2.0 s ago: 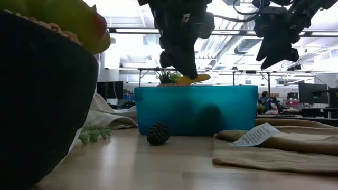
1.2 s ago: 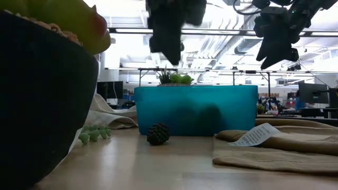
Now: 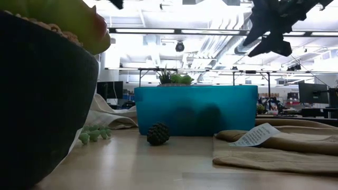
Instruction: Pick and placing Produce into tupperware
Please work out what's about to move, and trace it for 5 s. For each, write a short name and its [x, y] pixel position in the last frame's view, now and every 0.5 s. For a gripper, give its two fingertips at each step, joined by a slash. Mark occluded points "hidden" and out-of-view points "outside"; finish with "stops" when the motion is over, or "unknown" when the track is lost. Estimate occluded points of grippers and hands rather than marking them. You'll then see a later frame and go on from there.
robot's left gripper: [123, 1]/outside [82, 19]/[83, 13] [105, 1]/outside outside [143, 39]/[145, 38] [151, 72]/[154, 71] [148, 80]/[172, 73] [150, 92]/[172, 87] [153, 113]/[176, 109] [148, 119]/[172, 117] [145, 119]/[166, 118]
robot's right gripper: [244, 47]/[249, 57] [240, 45]/[246, 55] [241, 50]/[245, 59] [252, 44]/[251, 55] [259, 44]/[258, 55] stops

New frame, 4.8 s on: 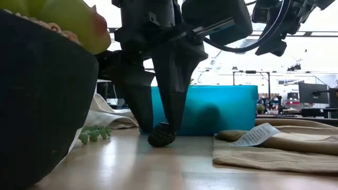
dark bumpy toy berry: [161, 135] [146, 134] [147, 134] [137, 134] [131, 133] stops
robot's left gripper: [150, 119]/[172, 117] [135, 119]/[155, 119] [143, 119]/[164, 118] [132, 119]/[150, 119] [130, 118]/[145, 119] [129, 118]/[143, 119] [123, 118]/[134, 120] [125, 118]/[137, 119] [129, 118]/[142, 119] stops

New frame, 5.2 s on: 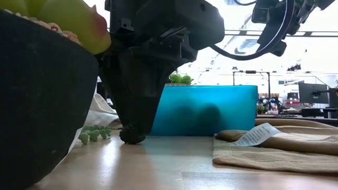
dark bumpy toy berry: [133, 134] [134, 133] [135, 133] [139, 133] [140, 134] [139, 134] [150, 113] [173, 69] [197, 25] hidden hidden
robot's left gripper: [131, 118]/[143, 119] [126, 125]/[138, 127] [125, 125]/[138, 127] [129, 125]/[143, 127] [134, 125]/[145, 126] [134, 125]/[144, 126] [134, 125]/[145, 126] [162, 99]/[175, 95] [199, 26]/[214, 13] outside outside

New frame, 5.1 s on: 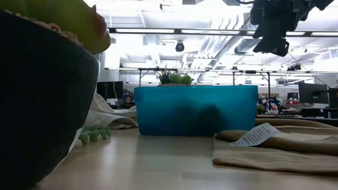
dark bumpy toy berry: hidden hidden hidden hidden hidden hidden hidden hidden [123, 24] [136, 37] [155, 56]
robot's left gripper: outside outside outside outside outside outside outside outside [125, 7]/[124, 1] [141, 38]/[140, 31] [159, 60]/[160, 53]
robot's right gripper: [254, 39]/[254, 52] [246, 31]/[246, 44] [241, 33]/[243, 45] [237, 32]/[239, 44] [237, 31]/[239, 43] [235, 33]/[238, 45] [234, 35]/[238, 46] [233, 36]/[237, 47] stops

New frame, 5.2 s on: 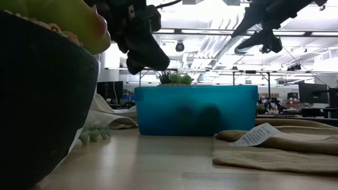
dark bumpy toy berry: [162, 63] [166, 64] [168, 63] [168, 64] [168, 64] [179, 85] [195, 120] [193, 119] stops
dark round toy produce: [209, 118] [209, 118] [209, 118] [209, 118] [209, 118] [212, 118] [219, 118] [225, 117] stops
robot's left gripper: [164, 61]/[165, 54] [169, 63]/[169, 55] [171, 63]/[172, 55] [171, 62]/[172, 55] [171, 62]/[172, 55] [171, 62]/[172, 55] [168, 62]/[170, 48] outside outside outside outside
robot's right gripper: [231, 38]/[237, 48] [232, 38]/[237, 48] [232, 38]/[237, 48] [232, 39]/[237, 49] [232, 39]/[237, 49] [232, 39]/[237, 49] [233, 38]/[237, 48] [253, 1]/[252, 14] outside outside outside

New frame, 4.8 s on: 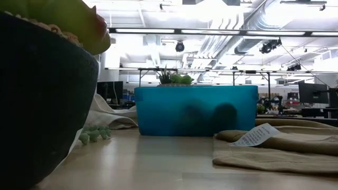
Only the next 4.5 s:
robot's left gripper: outside outside outside outside outside outside outside [90, 3]/[90, 3] [92, 19]/[92, 19] [93, 41]/[93, 41]
robot's right gripper: outside outside outside outside outside outside outside outside [272, 2]/[272, 2] [271, 4]/[271, 4]

